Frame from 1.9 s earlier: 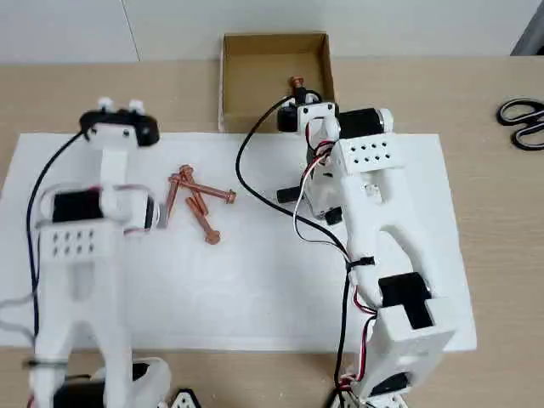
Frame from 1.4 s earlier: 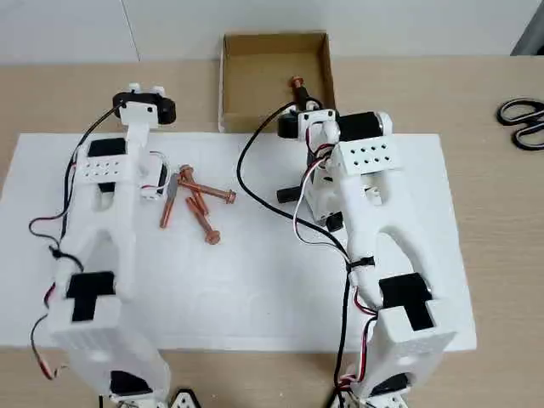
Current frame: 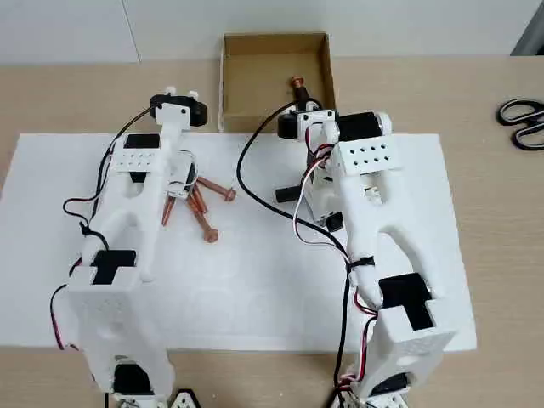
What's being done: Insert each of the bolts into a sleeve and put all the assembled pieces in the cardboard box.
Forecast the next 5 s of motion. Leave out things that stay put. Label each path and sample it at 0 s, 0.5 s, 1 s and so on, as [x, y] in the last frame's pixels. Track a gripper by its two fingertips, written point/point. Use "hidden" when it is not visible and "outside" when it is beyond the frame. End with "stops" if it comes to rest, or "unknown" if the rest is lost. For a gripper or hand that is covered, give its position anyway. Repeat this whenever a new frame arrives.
copper bolt: [171, 199] [170, 190] [163, 160] [134, 167] [155, 170] [180, 161] [228, 156] [259, 154] [263, 162] [264, 174] [266, 175]
black sleeve: [335, 222] [335, 222] [335, 221] [342, 167] [368, 177] hidden hidden hidden hidden hidden hidden
left gripper: [168, 190]/[178, 191] [167, 182]/[177, 184] [160, 149]/[171, 150] [131, 146]/[143, 148] [147, 166]/[163, 167] [173, 161]/[190, 159] [222, 156]/[238, 153] [252, 153]/[269, 152] [256, 162]/[274, 161] [256, 174]/[274, 174] [258, 175]/[276, 175]
right gripper: [326, 219]/[342, 213] [326, 219]/[342, 213] [326, 218]/[342, 212] [332, 173]/[351, 167] [355, 194]/[379, 184] [339, 210]/[360, 200] [298, 219]/[315, 209] [279, 228]/[296, 217] stops

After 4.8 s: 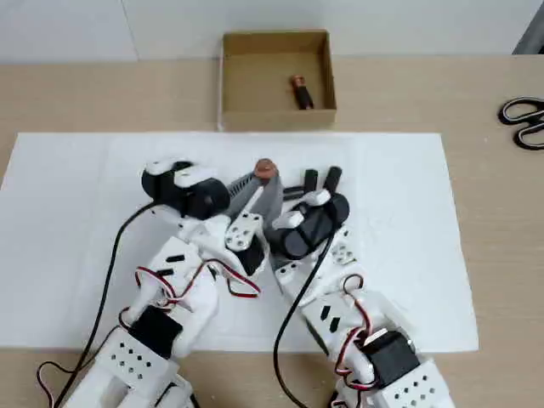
copper bolt: [265, 175] [267, 175] [266, 176] [265, 174] [266, 170] [267, 176] [270, 180] [270, 191] [270, 201] [270, 207] [269, 215]
left gripper: [258, 175]/[275, 175] [259, 175]/[277, 175] [258, 176]/[276, 176] [258, 174]/[276, 174] [258, 170]/[276, 170] [259, 176]/[277, 176] [262, 181]/[280, 181] [263, 192]/[280, 192] [263, 202]/[280, 203] [264, 209]/[279, 211] [262, 219]/[277, 223]

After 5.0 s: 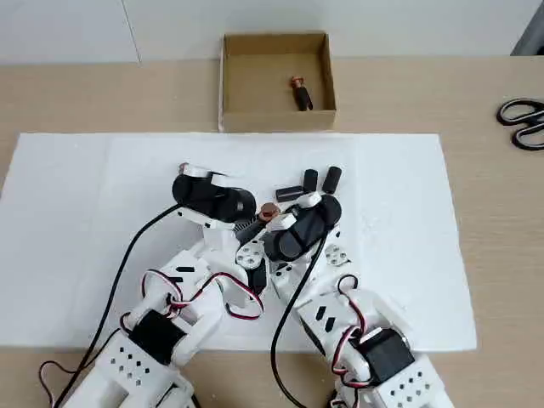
copper bolt: [269, 215] [266, 220] hidden hidden hidden hidden hidden hidden hidden [248, 110] [248, 110]
left gripper: [262, 219]/[277, 223] [258, 224]/[275, 229] [253, 223]/[282, 249] [196, 217]/[236, 225] [134, 215]/[181, 199] [104, 229]/[148, 211] [86, 237]/[128, 218] stops
right gripper: [269, 235]/[286, 224] [267, 237]/[284, 226] [273, 232]/[290, 221] [299, 221]/[317, 212] [323, 196]/[341, 189] [323, 119]/[340, 113] [297, 71]/[313, 65] [258, 74]/[274, 68] [241, 80]/[260, 72] [244, 66]/[273, 57] [261, 46]/[293, 41]

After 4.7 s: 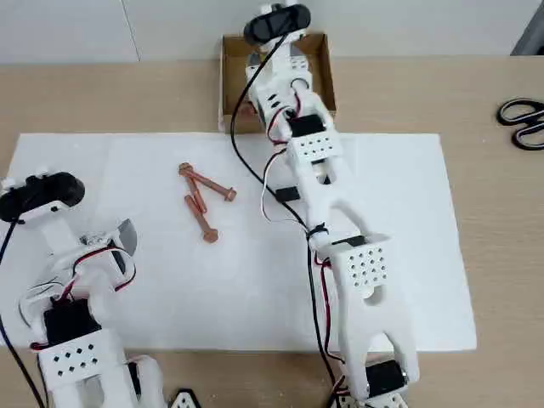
black sleeve: [332, 179] [332, 179] [332, 179] [332, 179] [332, 179] [332, 179] [332, 179] [336, 181] [341, 183] [346, 185] [363, 181]
left gripper: [87, 238]/[129, 219] [87, 238]/[129, 219] [87, 238]/[129, 219] [87, 238]/[130, 220] [88, 239]/[131, 221] [90, 241]/[132, 224] [91, 243]/[135, 229] stops
right gripper: [251, 56]/[283, 47] [269, 62]/[302, 56] [291, 101]/[322, 94] [301, 124]/[331, 120] [311, 147]/[341, 146] [317, 161]/[345, 163] [321, 169]/[347, 173] [326, 173]/[350, 176] [332, 175]/[352, 178] [338, 178]/[354, 179] [354, 173]/[372, 173]

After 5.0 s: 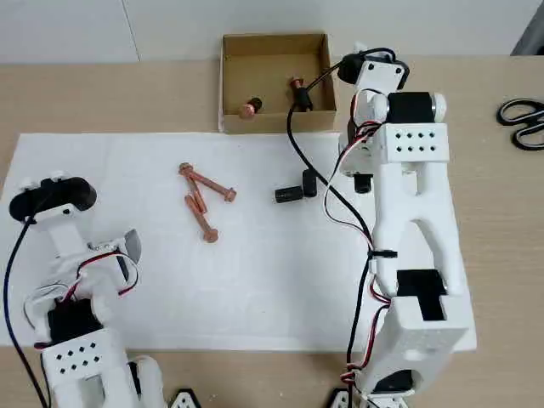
black sleeve: [363, 181] [368, 203] [369, 225] [369, 232] [326, 227] [326, 227] [327, 228] [338, 226] [358, 220] [377, 213] [381, 206]
left gripper: [92, 244]/[135, 229] [94, 249]/[138, 235] [94, 249]/[138, 235] [94, 249]/[138, 235] [94, 249]/[138, 235] [94, 249]/[138, 235] [94, 249]/[138, 235] [90, 248]/[136, 235] [85, 247]/[132, 233] [80, 247]/[129, 232] [77, 247]/[127, 233]
right gripper: [354, 173]/[372, 173] [360, 197]/[377, 196] [360, 219]/[378, 217] [359, 226]/[378, 224] [317, 223]/[334, 219] [317, 223]/[334, 219] [317, 225]/[334, 220] [329, 222]/[346, 218] [348, 216]/[366, 212] [368, 209]/[387, 207] [371, 202]/[390, 200]

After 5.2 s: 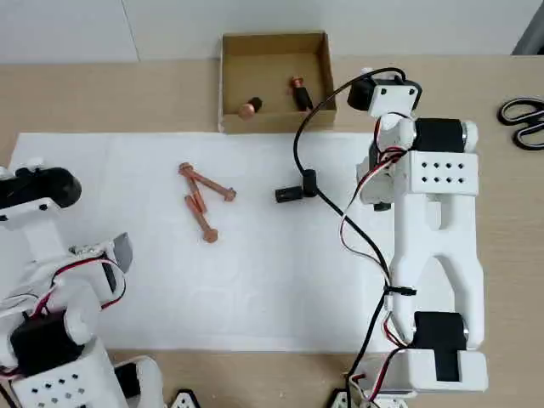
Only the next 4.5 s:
copper bolt: [210, 184] [210, 184] [210, 184] [210, 184] [210, 184] [211, 180] [212, 172] hidden hidden [160, 217]
copper bolt: [193, 187] [193, 187] [193, 187] [193, 187] [193, 187] hidden hidden hidden hidden [196, 174]
copper bolt: [201, 219] [201, 219] [201, 219] [201, 219] [201, 219] [201, 215] [201, 207] stops
black sleeve: [382, 203] [381, 211] [381, 211] [381, 211] [381, 216] [376, 219] [367, 219] [367, 219] [367, 219] [363, 217]
left gripper: [76, 247]/[127, 233] [88, 212]/[133, 204] [142, 186]/[179, 185] [196, 160]/[225, 166] [208, 162]/[212, 191] [214, 165]/[209, 192] [216, 167]/[212, 178] [219, 157]/[217, 167] [208, 144]/[218, 150] [158, 201]/[170, 205]
right gripper: [373, 199]/[392, 197] [371, 207]/[390, 205] [371, 207]/[390, 205] [371, 207]/[390, 205] [371, 212]/[390, 210] [366, 215]/[385, 213] [358, 216]/[377, 213] [358, 216]/[377, 213] [358, 216]/[377, 213] [354, 213]/[372, 211]

